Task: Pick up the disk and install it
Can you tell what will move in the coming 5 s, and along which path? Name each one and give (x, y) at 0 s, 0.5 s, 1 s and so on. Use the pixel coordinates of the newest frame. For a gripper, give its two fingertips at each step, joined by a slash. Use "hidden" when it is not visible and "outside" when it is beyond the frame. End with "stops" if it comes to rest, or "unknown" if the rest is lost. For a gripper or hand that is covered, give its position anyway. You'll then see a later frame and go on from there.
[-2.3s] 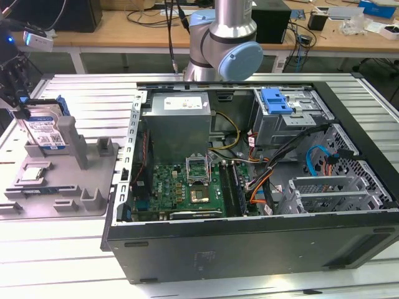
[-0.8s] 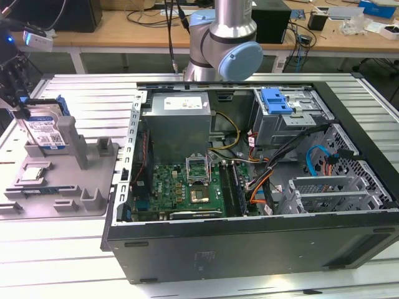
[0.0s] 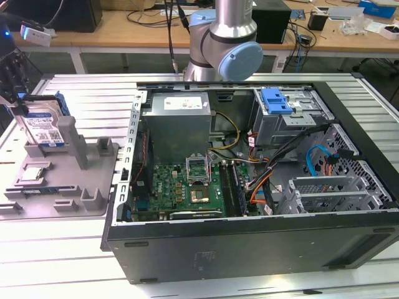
hard disk in blue caddy: (46, 125) (45, 121) (43, 118) (41, 113) (38, 108) (35, 103) (32, 98) (30, 93) (27, 87) (24, 80) (21, 74)
gripper: (29, 109)/(24, 116) (28, 106)/(23, 113) (25, 100)/(20, 108) (24, 97)/(18, 105) (20, 91)/(14, 98) (17, 85)/(11, 93) (13, 79)/(7, 86) (11, 74)/(4, 82) (7, 68)/(1, 76) (3, 60)/outside outside

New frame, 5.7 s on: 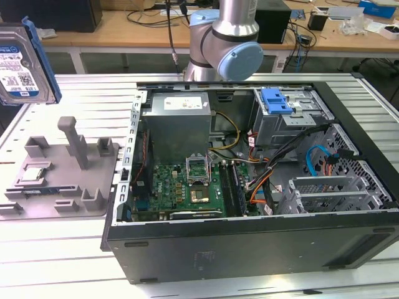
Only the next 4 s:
hard disk in blue caddy: (17, 64) (13, 56) (10, 49) (11, 48) (14, 48) (25, 50) (35, 53) (46, 56) (56, 58)
gripper: outside outside outside outside outside outside (13, 30)/(5, 37) (24, 32)/(17, 39) (37, 34)/(31, 41)

